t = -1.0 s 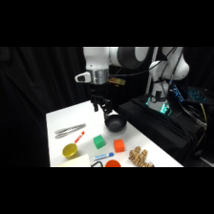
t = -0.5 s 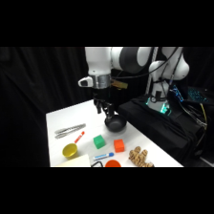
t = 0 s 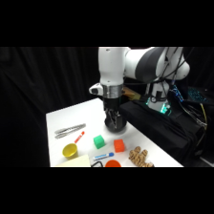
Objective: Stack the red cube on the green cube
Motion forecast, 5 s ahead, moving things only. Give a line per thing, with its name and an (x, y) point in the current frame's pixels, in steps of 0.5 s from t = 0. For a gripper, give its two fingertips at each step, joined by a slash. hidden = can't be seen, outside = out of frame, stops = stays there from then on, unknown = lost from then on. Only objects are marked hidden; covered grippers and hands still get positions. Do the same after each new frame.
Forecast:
red cube: (119, 146) (119, 146) (119, 146) (119, 146) (119, 146) (119, 146) (118, 145) (118, 144) (118, 143) (115, 139) (110, 135)
gripper: (108, 118)/(115, 129) (115, 126)/(122, 139) (118, 133)/(124, 146) (118, 135)/(124, 148) (118, 136)/(123, 148) (117, 137)/(121, 149) (117, 140)/(121, 149) (118, 142)/(120, 149) (118, 141)/(120, 148) (115, 137)/(118, 144) (109, 133)/(112, 139)

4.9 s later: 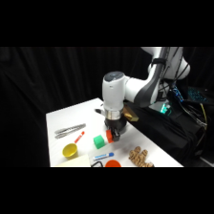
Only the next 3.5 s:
red cube: (111, 136) (105, 132) (101, 130) (99, 131) (97, 133) (97, 135) stops
gripper: (111, 134)/(114, 140) (105, 130)/(107, 136) (101, 128)/(103, 134) (99, 128)/(100, 134) (97, 130)/(99, 136) (97, 133)/(99, 139) (97, 133)/(99, 141) (96, 131)/(99, 142)

